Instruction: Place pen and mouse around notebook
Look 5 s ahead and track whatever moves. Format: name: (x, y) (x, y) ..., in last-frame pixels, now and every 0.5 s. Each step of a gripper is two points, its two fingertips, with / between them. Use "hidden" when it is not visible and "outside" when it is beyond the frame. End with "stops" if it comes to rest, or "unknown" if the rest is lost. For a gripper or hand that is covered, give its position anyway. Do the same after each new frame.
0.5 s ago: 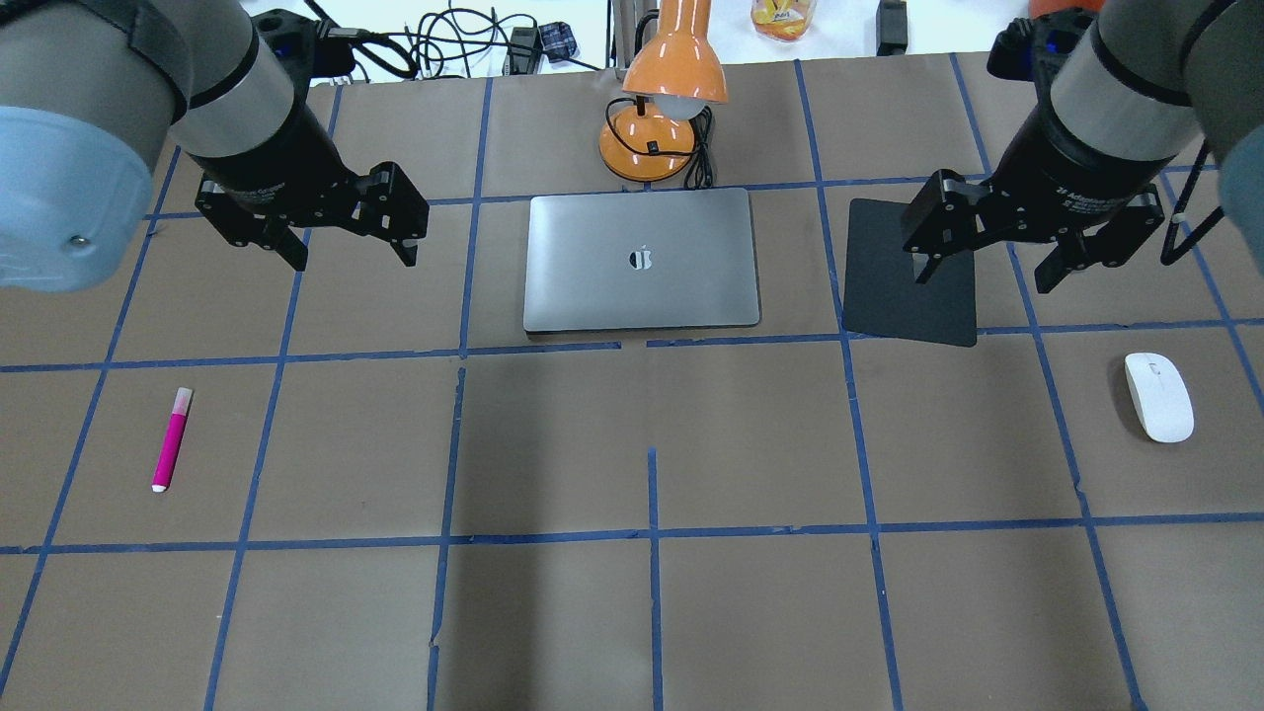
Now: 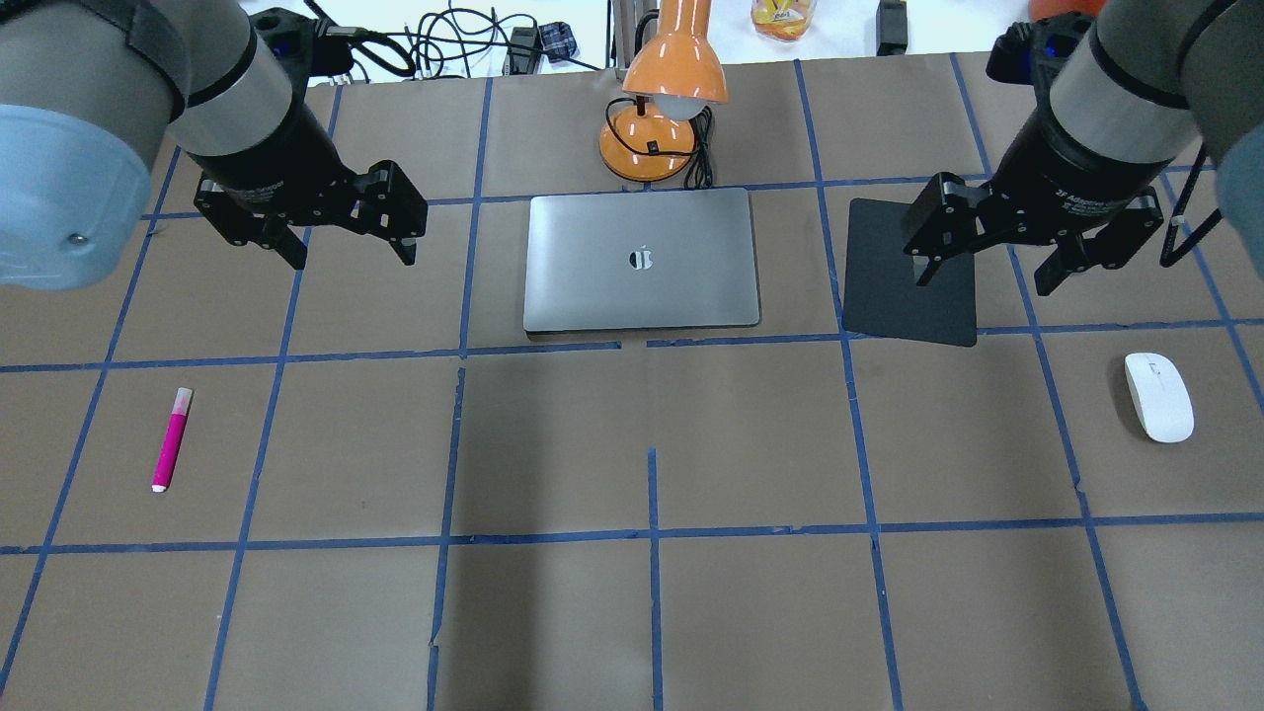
pink pen: (172, 438) (172, 438) (172, 438) (172, 438) (172, 438) (172, 438) (172, 438) (168, 440) (177, 436) (265, 403) (393, 402)
white computer mouse: (1157, 397) (1157, 397) (1157, 397) (1157, 397) (1157, 397) (1157, 397) (1157, 397) (1157, 397) (1160, 395) (1181, 377) (1124, 326)
robot's left gripper: (309, 261)/(409, 257) (302, 266)/(401, 263) (233, 291)/(327, 297) (125, 345)/(207, 360) (90, 404)/(164, 413) (117, 437)/(184, 436) (139, 440)/(199, 437) (161, 444)/(179, 443) (174, 445)/(187, 443) (261, 413)/(275, 407) (427, 417)/(438, 405)
robot's right gripper: (921, 278)/(1033, 287) (1001, 288)/(1115, 299) (1130, 300)/(1237, 307) (1176, 323)/(1262, 324) (1149, 343)/(1225, 344) (1126, 367)/(1199, 370) (1122, 389)/(1196, 393) (1118, 392)/(1190, 396) (1128, 393)/(1177, 396) (1147, 375)/(1197, 376) (1072, 310)/(1123, 311)

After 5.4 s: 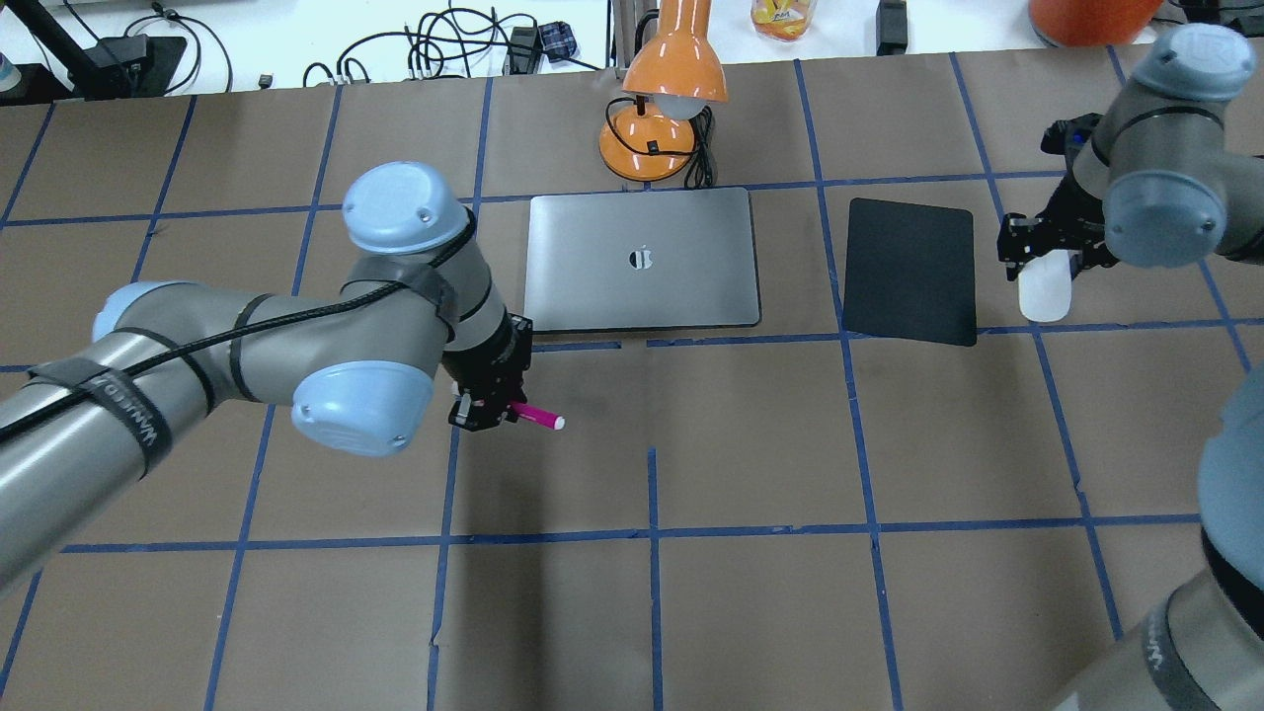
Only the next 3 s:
pink pen: (512, 407) (558, 403) (605, 400) (638, 397) stops
white computer mouse: (1045, 282) (996, 270) (947, 258) (912, 249) stops
robot's left gripper: (550, 410)/(555, 397) (617, 412)/(619, 400) (640, 407)/(642, 394) (639, 396)/(649, 348) (566, 361)/(617, 303) (409, 309)/(503, 280) (357, 276)/(457, 260)
robot's right gripper: (977, 260)/(1025, 264) (903, 237)/(947, 245) (892, 242)/(935, 251) (890, 229)/(958, 241) (921, 203)/(1005, 217) (908, 220)/(1010, 234) (921, 228)/(1031, 242)

